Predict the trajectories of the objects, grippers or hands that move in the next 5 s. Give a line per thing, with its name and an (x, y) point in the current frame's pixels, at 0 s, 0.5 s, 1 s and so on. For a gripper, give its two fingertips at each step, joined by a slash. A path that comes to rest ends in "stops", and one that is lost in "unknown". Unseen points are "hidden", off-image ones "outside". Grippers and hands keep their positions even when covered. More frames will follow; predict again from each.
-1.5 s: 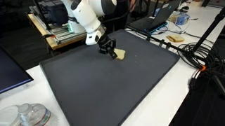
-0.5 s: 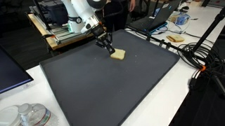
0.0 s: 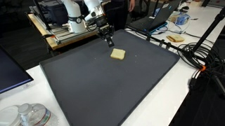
gripper: (109, 43)/(112, 42) (111, 39)/(113, 38) (112, 40)/(115, 39) (109, 41)/(112, 40) (108, 39)/(110, 38) (108, 37)/(110, 36) (108, 35)/(110, 34) (108, 35)/(110, 34) (108, 40)/(111, 40) (106, 42)/(109, 42) (118, 31)/(120, 30)

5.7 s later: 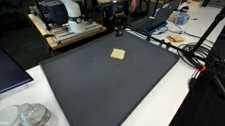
gripper: (118, 33)/(121, 32) (119, 39)/(121, 38) (119, 39)/(121, 39) (124, 35)/(126, 35) (129, 35)/(131, 35) (132, 37)/(135, 37) (130, 44)/(132, 43) (123, 46)/(126, 46) (117, 45)/(119, 45) (115, 45)/(118, 45) (115, 46)/(118, 45)

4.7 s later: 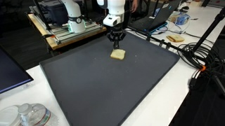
gripper: (115, 45)/(117, 45) (115, 46)/(118, 46) (116, 48)/(118, 47) (116, 50)/(118, 50) stops

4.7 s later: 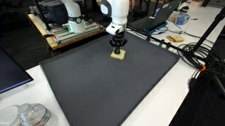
slice of white bread: (118, 54) (118, 54) (118, 54) (118, 54) (118, 54) (118, 54) (117, 54) (116, 54) (113, 53) stops
gripper: (116, 50)/(118, 50) (116, 50)/(118, 50) (116, 50)/(118, 50) (116, 50)/(119, 50) (115, 51)/(118, 51) (116, 51)/(118, 51) (116, 50)/(119, 51) (113, 49)/(116, 50) (110, 45)/(113, 45) (111, 41)/(114, 41) (113, 38)/(116, 39)

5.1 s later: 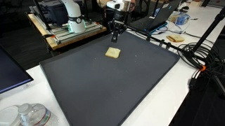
gripper: (114, 38)/(116, 39) (115, 36)/(118, 37) (117, 36)/(120, 36) (119, 36)/(121, 38) (119, 38)/(121, 40) (120, 39)/(122, 41) (121, 41)/(123, 43) (122, 42)/(123, 45) (121, 47)/(122, 49) (119, 50)/(121, 52) (117, 52)/(119, 54)

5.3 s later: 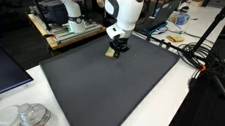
gripper: (115, 53)/(118, 54) (112, 54)/(114, 54) (110, 52)/(113, 52) (109, 53)/(112, 53) (107, 55)/(109, 54) (106, 58)/(108, 57) (106, 58)/(108, 57) (105, 57)/(107, 56) (101, 55)/(103, 54) (101, 50)/(102, 49) (99, 42)/(101, 41)

